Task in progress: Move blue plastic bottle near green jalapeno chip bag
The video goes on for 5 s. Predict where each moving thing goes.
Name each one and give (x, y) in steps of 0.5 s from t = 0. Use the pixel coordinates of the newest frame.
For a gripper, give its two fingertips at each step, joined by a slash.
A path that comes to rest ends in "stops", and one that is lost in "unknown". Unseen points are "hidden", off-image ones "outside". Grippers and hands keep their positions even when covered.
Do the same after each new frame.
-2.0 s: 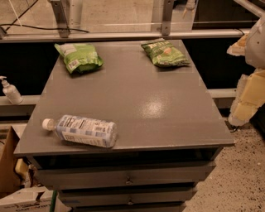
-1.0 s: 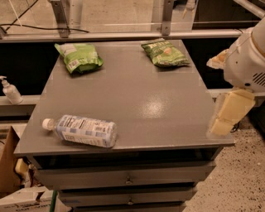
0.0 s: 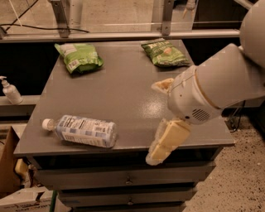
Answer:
blue plastic bottle: (82, 131) (82, 131) (82, 131) (82, 131) (82, 131) (82, 131) (82, 131) (82, 131) (82, 130) (83, 128) (89, 125)
robot gripper with yellow fingers: (152, 87)/(152, 162) (150, 86)/(149, 162) (151, 87)/(148, 162) (139, 86)/(134, 158) (128, 86)/(119, 154) (117, 88)/(107, 155) (106, 90)/(94, 157) (99, 97)/(86, 157) (93, 107)/(83, 147) (92, 112)/(84, 138) (97, 110)/(89, 135)

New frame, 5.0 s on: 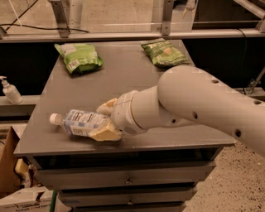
blue plastic bottle: (89, 125) (115, 113) (124, 107) (129, 101) (143, 86) (158, 75) (171, 73) (170, 75) (167, 76) stops
robot gripper with yellow fingers: (97, 110)/(89, 135) (123, 100)/(114, 123) (134, 95)/(124, 117) (138, 90)/(128, 111) (153, 76)/(142, 96) (168, 65)/(158, 84) (179, 63)/(170, 81) (179, 65)/(170, 82) (176, 67)/(167, 84) (174, 68)/(165, 85) (175, 68)/(166, 86)

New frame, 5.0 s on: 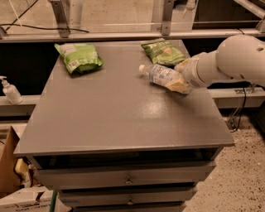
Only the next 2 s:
robot gripper with yellow fingers: (175, 68)/(166, 86) (185, 55)/(166, 96) (189, 48)/(166, 97) (206, 43)/(178, 95) (238, 40)/(201, 95)

